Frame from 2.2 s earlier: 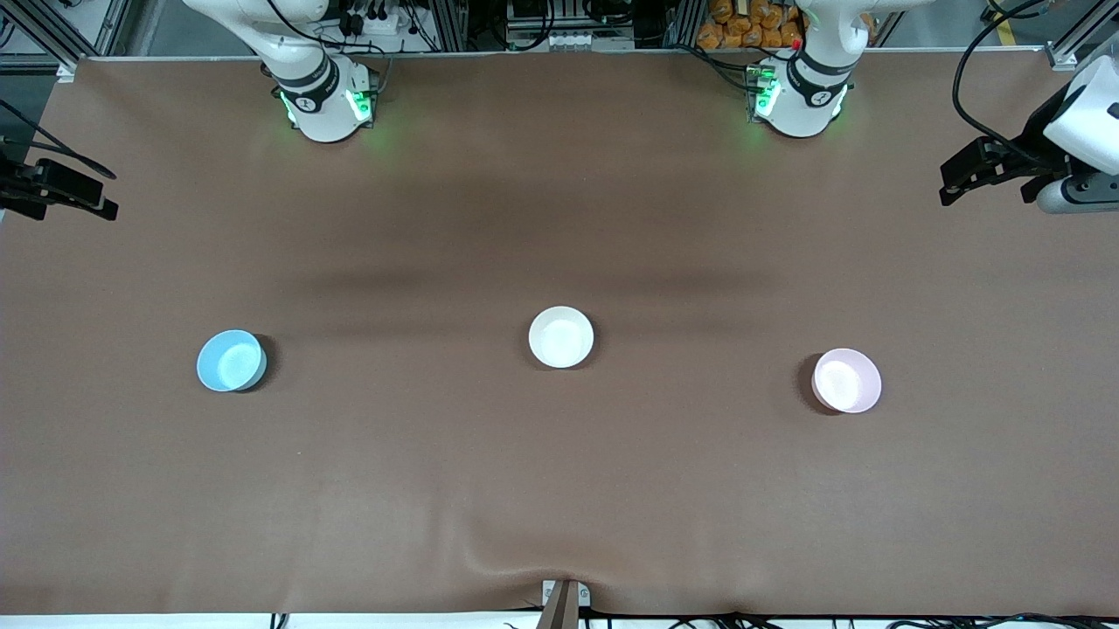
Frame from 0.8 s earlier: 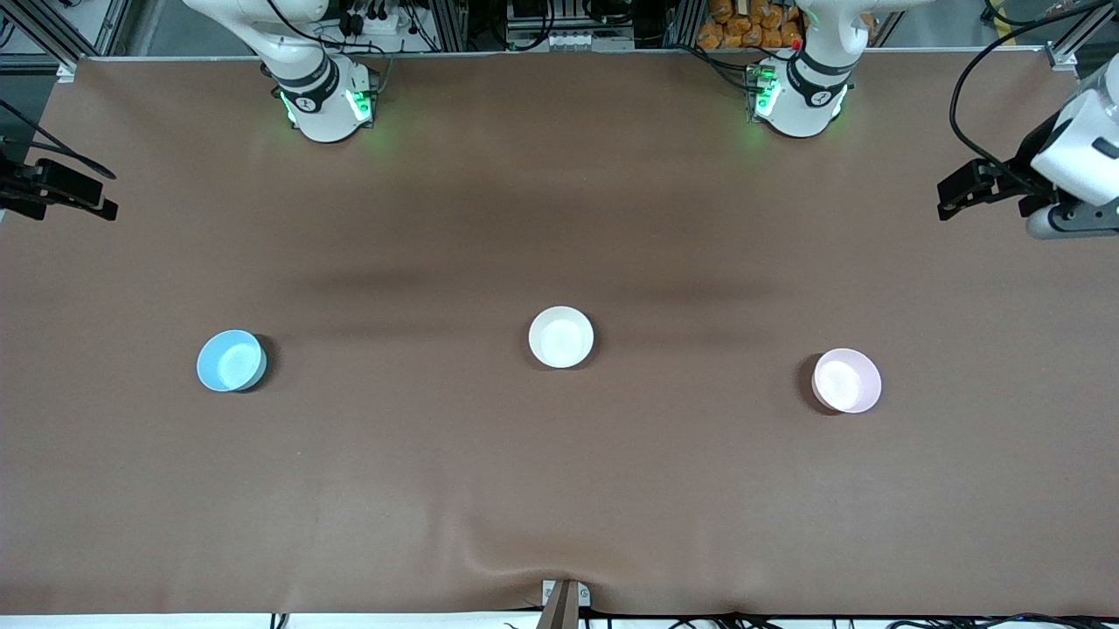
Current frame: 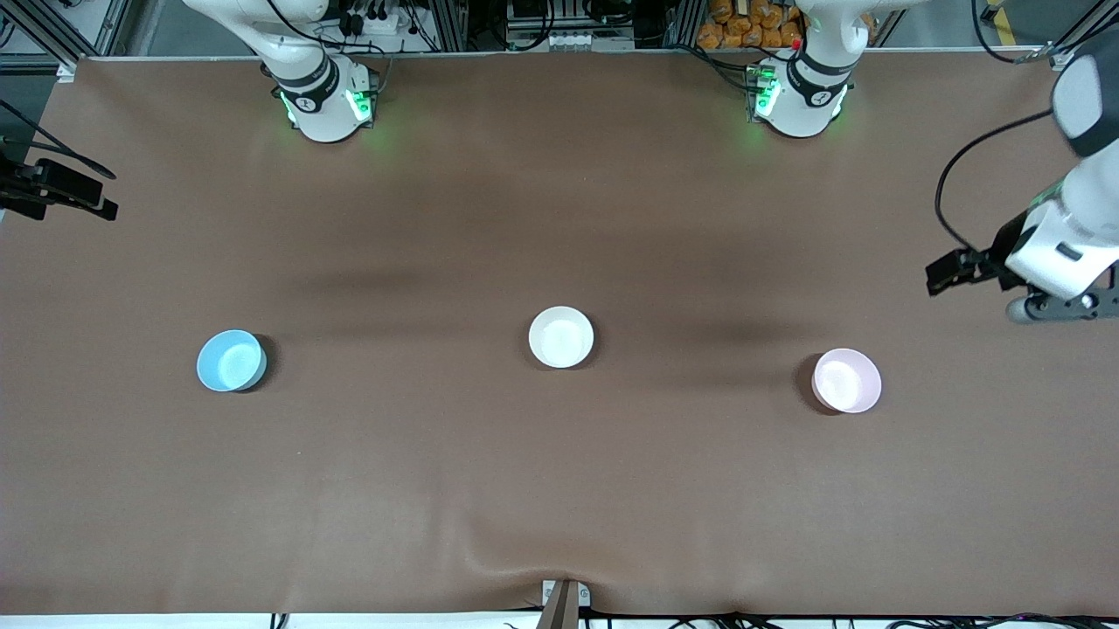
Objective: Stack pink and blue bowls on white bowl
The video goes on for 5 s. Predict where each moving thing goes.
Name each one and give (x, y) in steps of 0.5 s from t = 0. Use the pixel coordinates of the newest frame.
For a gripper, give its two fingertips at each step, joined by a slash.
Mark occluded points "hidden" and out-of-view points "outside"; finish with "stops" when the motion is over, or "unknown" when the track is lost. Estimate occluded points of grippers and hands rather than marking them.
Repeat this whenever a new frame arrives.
pink bowl: (846, 381) (846, 381) (846, 381) (846, 381) (846, 381) (845, 379) (802, 356) (753, 330) (699, 305) (614, 306) (572, 313)
robot's left gripper: (933, 289)/(999, 283) (917, 336)/(972, 328) (894, 361)/(943, 353) (869, 374)/(906, 367) (863, 374)/(885, 370) (871, 378)/(872, 377) (860, 355)/(861, 355) (815, 328)/(816, 328) (734, 308)/(735, 308) (638, 306)/(639, 306) (602, 313)/(604, 313)
robot's right gripper: (47, 213)/(113, 213) (47, 213)/(113, 213) (46, 213)/(113, 213) (46, 213)/(113, 213) (46, 213)/(112, 213) (46, 213)/(112, 213) (42, 224)/(109, 225) (77, 274)/(134, 279) (88, 315)/(136, 323) (138, 346)/(182, 354) (173, 355)/(214, 362)

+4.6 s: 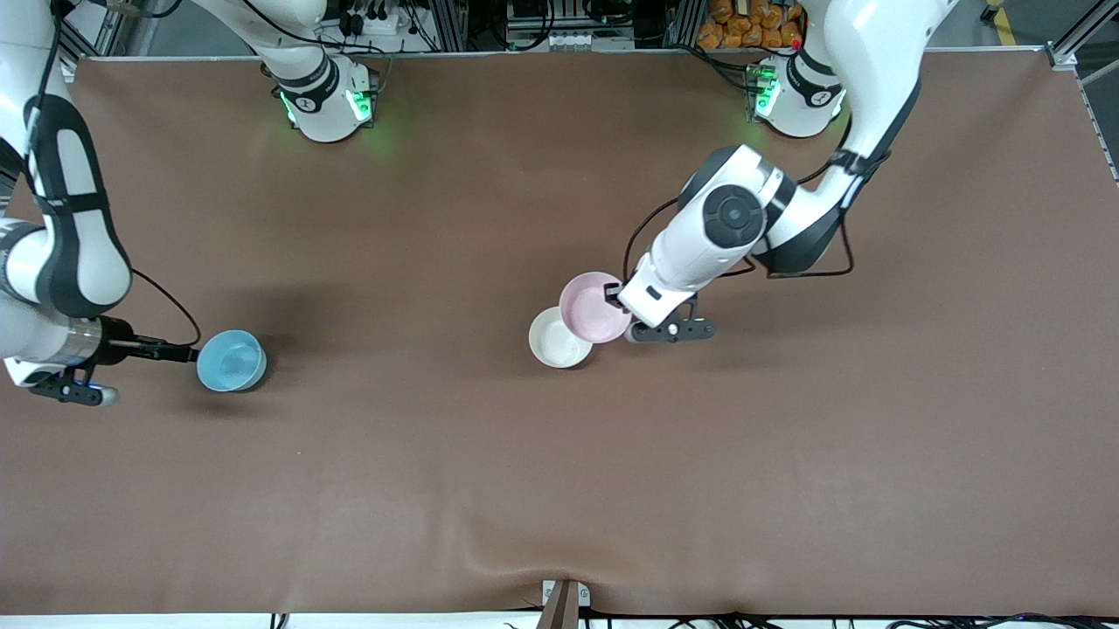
pink bowl: (594, 308) (566, 314) (563, 322) (561, 329) (561, 330) (561, 332) (561, 332) (561, 332) hidden hidden hidden
blue bowl: (231, 360) (231, 360) (234, 361) (246, 361) (290, 359) (336, 356) (455, 331) (512, 334) (549, 333) (559, 332) (558, 335)
robot's left gripper: (626, 307)/(627, 307) (595, 314)/(596, 314) (589, 322)/(591, 322) (587, 327)/(590, 327) (574, 339)/(607, 336) (695, 264)/(756, 250) (881, 265)/(952, 260) (937, 250)/(1014, 246) (947, 244)/(1026, 240) (944, 225)/(1027, 223) (948, 202)/(1029, 199)
robot's right gripper: (148, 347)/(191, 355) (178, 356)/(219, 363) (198, 358)/(216, 361) (204, 357)/(205, 357) (196, 347)/(197, 348) (310, 348)/(312, 348) (429, 319)/(430, 320) (493, 324)/(494, 325) (528, 319)/(529, 320) stops

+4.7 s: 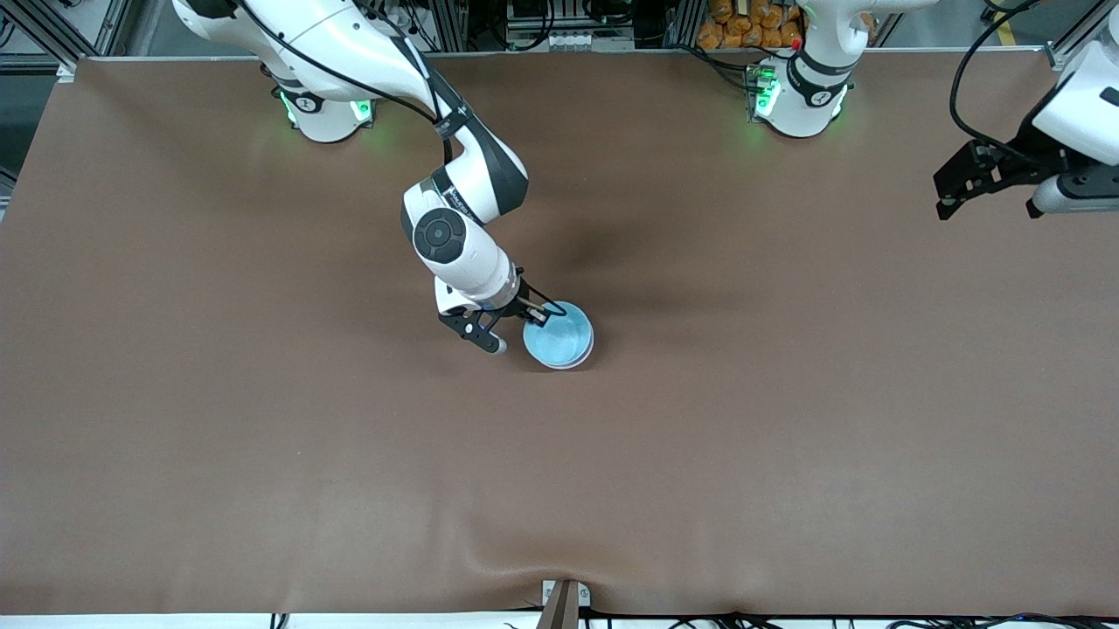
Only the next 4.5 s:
robot's right gripper: (532, 318)/(533, 319) (525, 318)/(543, 329) (404, 328)/(450, 345) (257, 326)/(309, 335) (121, 266)/(181, 263) (53, 213)/(123, 205) (47, 205)/(117, 204) stops

